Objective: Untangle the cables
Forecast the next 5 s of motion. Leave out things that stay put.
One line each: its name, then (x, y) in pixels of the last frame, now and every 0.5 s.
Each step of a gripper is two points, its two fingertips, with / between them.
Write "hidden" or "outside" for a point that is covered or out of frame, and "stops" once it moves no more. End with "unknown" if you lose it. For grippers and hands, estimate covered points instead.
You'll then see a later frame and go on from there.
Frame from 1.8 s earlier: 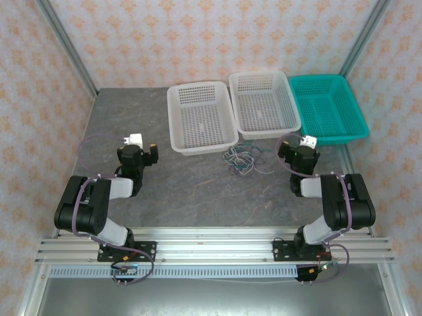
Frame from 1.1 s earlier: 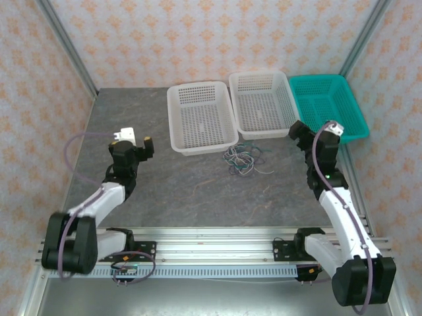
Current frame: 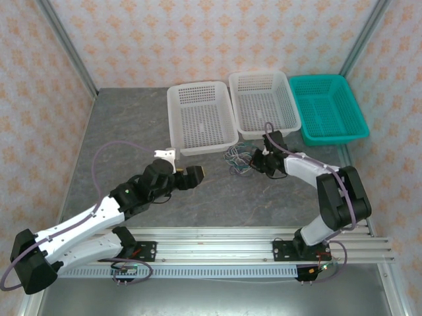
white cable: (238, 158) (237, 168) (236, 178) (237, 180) (238, 179) (238, 179) (239, 178) (239, 180) (237, 171) (208, 161) (180, 161)
white cable: (241, 160) (239, 172) (237, 184) (237, 186) (238, 185) (239, 185) (239, 185) (239, 186) (244, 183) (217, 176) (189, 174)
white cable: (243, 161) (241, 173) (238, 186) (239, 188) (240, 188) (240, 188) (240, 188) (240, 188) (244, 185) (219, 177) (192, 175)
green cable: (241, 157) (239, 166) (237, 176) (237, 178) (237, 179) (237, 180) (237, 180) (237, 181) (242, 177) (218, 170) (187, 172)
dark purple cable: (242, 161) (238, 171) (235, 180) (234, 183) (235, 183) (235, 183) (235, 183) (236, 184) (241, 182) (219, 176) (190, 172)
robot's left gripper: (183, 171)/(201, 169) (196, 170)/(212, 167) (218, 168)/(234, 167) (235, 166)/(242, 167) (231, 166)/(238, 166) (234, 161)/(239, 161) (234, 164)/(234, 164) (234, 162)/(234, 162) (225, 149)/(225, 149) (168, 110)/(168, 110) (173, 131)/(174, 131)
robot's right gripper: (252, 164)/(252, 165) (247, 182)/(247, 182) (238, 191)/(238, 192) (244, 193)/(244, 193) (245, 190)/(246, 190) (246, 190)/(246, 190) (246, 189)/(247, 189) (243, 168)/(261, 175) (251, 172)/(255, 175) (261, 169)/(265, 174) (221, 162)/(233, 163)

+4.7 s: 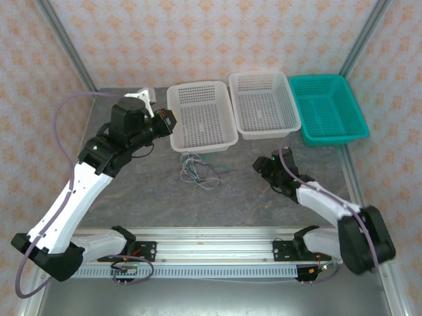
white cable: (190, 159) (174, 162) (171, 163) (149, 164) (127, 164) (138, 137) (157, 105) (177, 85) (192, 100) (200, 120) (201, 124)
white cable: (196, 172) (183, 175) (180, 176) (227, 170) (275, 164) (274, 169) (263, 176) (263, 176) (263, 176) (263, 176) (257, 172)
white cable: (199, 174) (187, 176) (183, 178) (229, 171) (276, 165) (275, 171) (265, 177) (265, 177) (265, 177) (265, 177) (259, 173)
green cable: (199, 167) (179, 175) (177, 176) (224, 169) (271, 163) (268, 167) (256, 173) (256, 173) (256, 173) (256, 173) (250, 171)
dark purple cable: (202, 172) (183, 172) (180, 173) (228, 170) (275, 167) (274, 172) (263, 178) (263, 178) (263, 178) (263, 178) (259, 174)
robot's left gripper: (173, 115)/(173, 115) (170, 135)/(170, 135) (164, 139)/(164, 139) (133, 139)/(133, 139) (99, 143)/(99, 143) (126, 123)/(126, 122) (112, 51)/(112, 51) (157, 24)/(157, 24) (171, 87)/(171, 87) (184, 93)/(203, 91) (200, 140)/(217, 145)
robot's right gripper: (256, 163)/(266, 171) (199, 172)/(211, 171) (181, 179)/(195, 175) (206, 169)/(206, 169) (294, 170)/(294, 170) (272, 169)/(277, 173) (273, 156)/(287, 167) (270, 156)/(285, 168) (269, 157)/(284, 168) (269, 159)/(283, 170) (266, 168)/(281, 177)

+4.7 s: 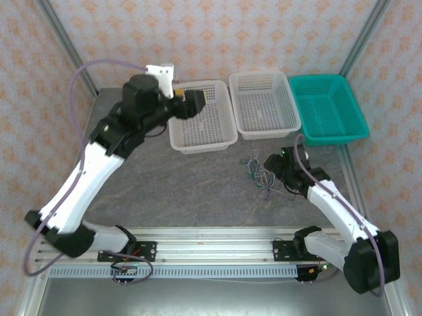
white cable: (263, 176) (253, 169) (242, 162) (232, 158) (223, 164) (210, 171) (194, 179) (179, 187) (173, 189) (174, 180) (184, 165)
white cable: (265, 177) (256, 171) (246, 164) (237, 160) (227, 166) (213, 173) (197, 182) (181, 190) (174, 192) (178, 186) (207, 174)
green cable: (256, 173) (247, 170) (237, 167) (228, 166) (216, 173) (202, 180) (185, 186) (169, 192) (166, 194) (172, 190) (189, 170)
dark purple cable: (263, 178) (256, 171) (248, 163) (241, 158) (232, 164) (219, 172) (204, 180) (188, 189) (182, 190) (185, 184) (206, 171)
robot's left gripper: (183, 92)/(202, 93) (202, 159)/(219, 163) (189, 157)/(207, 159) (204, 152)/(221, 154) (219, 141)/(224, 140) (214, 140)/(214, 140) (180, 131)/(180, 131) (179, 154)/(179, 154) (178, 153)/(178, 153) (177, 150)/(177, 150) (123, 141)/(123, 141)
robot's right gripper: (270, 163)/(286, 175) (269, 176)/(275, 179) (271, 156)/(272, 156) (248, 150)/(249, 150) (233, 156)/(234, 155) (242, 151)/(244, 151) (273, 168)/(276, 170) (234, 165)/(241, 167) (192, 190)/(201, 187) (183, 189)/(185, 188) (225, 180)/(226, 180)

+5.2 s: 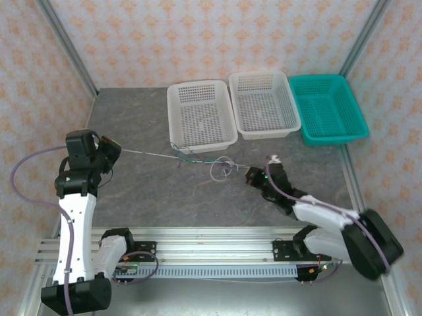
white cable: (190, 160) (203, 171) (206, 169) (209, 168) (208, 167) (203, 168) (193, 169) (185, 176) (190, 170) stops
white cable: (224, 169) (250, 171) (248, 160) (247, 160) (247, 160) (243, 159) (233, 160) (235, 173) (219, 160) stops
green cable: (197, 158) (214, 169) (213, 169) (213, 169) (215, 168) (226, 166) (248, 164) (263, 167) (250, 158) stops
dark purple cable: (217, 165) (241, 171) (235, 165) (238, 168) (241, 167) (241, 166) (238, 164) (230, 179) (209, 177) (204, 177) (204, 177)
robot's left gripper: (115, 146)/(115, 146) (147, 168)/(147, 168) (150, 177)/(150, 177) (151, 176)/(151, 176) (151, 175)/(151, 175) (141, 172)/(141, 172) (121, 175)/(121, 175) (101, 186)/(101, 186) (124, 185)/(127, 181) (138, 177)/(149, 170) (150, 174)/(161, 169)
robot's right gripper: (249, 170)/(249, 171) (264, 183)/(267, 184) (226, 174)/(243, 164) (193, 189)/(206, 182) (192, 181)/(206, 173) (211, 175)/(211, 175) (269, 168)/(269, 168) (307, 176)/(307, 176) (280, 169)/(284, 173) (253, 154)/(264, 160) (220, 165)/(234, 168)

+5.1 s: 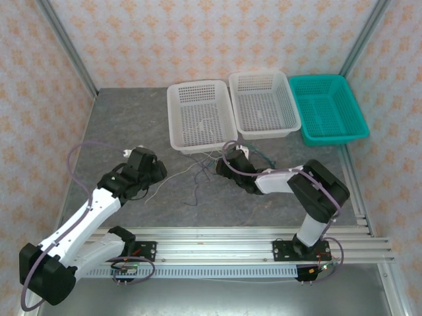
white cable: (191, 169) (198, 171) (204, 168) (207, 166) (208, 165) (210, 161) (208, 165) (207, 159) (186, 146) (147, 115) (163, 79)
white cable: (217, 158) (224, 160) (222, 158) (221, 156) (223, 154) (253, 154) (265, 164) (275, 163) (281, 168) (284, 169) (280, 167)
green cable: (250, 156) (262, 159) (256, 160) (252, 161) (252, 161) (251, 166) (256, 174) (270, 173) (276, 178) (282, 181) (282, 178)
dark purple cable: (204, 177) (205, 182) (211, 183) (216, 185) (220, 185) (235, 183) (258, 195) (267, 194) (269, 195) stops
robot's left gripper: (149, 173)/(161, 168) (156, 168)/(172, 163) (171, 160)/(191, 168) (187, 166)/(204, 180) (192, 168)/(199, 174) (184, 156)/(184, 156) (144, 156)/(144, 156) (154, 158)/(154, 158) (122, 131)/(122, 131) (113, 93)/(113, 92) (149, 46)/(149, 46)
robot's right gripper: (221, 164)/(234, 167) (234, 169)/(234, 169) (234, 163)/(234, 163) (228, 161)/(228, 161) (229, 156)/(229, 156) (268, 150)/(268, 150) (301, 174)/(301, 174) (293, 175)/(294, 177) (307, 183)/(307, 183) (314, 186)/(314, 186) (301, 171)/(301, 171)

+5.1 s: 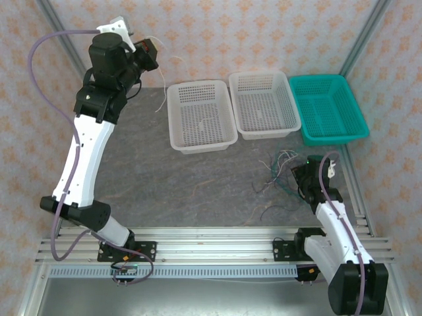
white cable: (169, 72) (190, 97) (201, 132) stops
white cable: (278, 166) (278, 166) (278, 166) (268, 166) (247, 172) (251, 179) (252, 181) (244, 168) (240, 168) (227, 176) (224, 177)
green cable: (282, 178) (282, 178) (282, 178) (282, 182) (270, 184) (269, 186) (270, 188) (265, 181) (262, 181) (258, 185) (257, 186)
dark purple cable: (272, 195) (272, 195) (272, 195) (269, 195) (259, 196) (256, 197) (255, 198) (249, 189) (243, 180) (234, 184) (233, 185)
robot's left gripper: (149, 43)/(149, 43) (176, 52)/(177, 52) (192, 106)/(201, 104) (193, 90)/(211, 91) (215, 161)/(230, 168) (225, 176)/(241, 181) (232, 166)/(249, 170) (225, 166)/(243, 170) (211, 151)/(227, 151) (234, 156)/(240, 158) (242, 149)/(248, 154)
robot's right gripper: (300, 170)/(300, 170) (299, 173)/(299, 173) (297, 172)/(297, 173) (278, 161)/(278, 161) (254, 161)/(259, 165) (269, 160)/(280, 170) (258, 170)/(275, 181) (266, 171)/(266, 171) (257, 152)/(257, 152) (241, 160)/(241, 160) (240, 160)/(240, 160)

